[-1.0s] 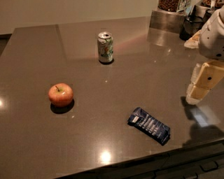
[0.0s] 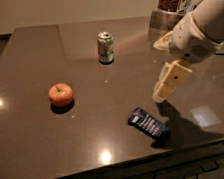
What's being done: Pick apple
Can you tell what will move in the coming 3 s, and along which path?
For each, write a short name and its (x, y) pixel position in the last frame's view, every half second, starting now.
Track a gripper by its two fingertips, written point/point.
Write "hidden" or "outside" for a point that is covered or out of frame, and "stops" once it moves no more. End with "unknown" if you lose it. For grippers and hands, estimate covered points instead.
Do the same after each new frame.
red apple: (61, 95) (61, 95) (61, 95) (61, 95) (61, 95) (62, 93) (64, 86)
robot gripper: (157, 100)/(155, 45) (128, 105)/(128, 54) (100, 110)/(102, 62) (76, 115)/(81, 69) (63, 117)/(71, 74) (60, 108)/(65, 83) (62, 99)/(67, 79)

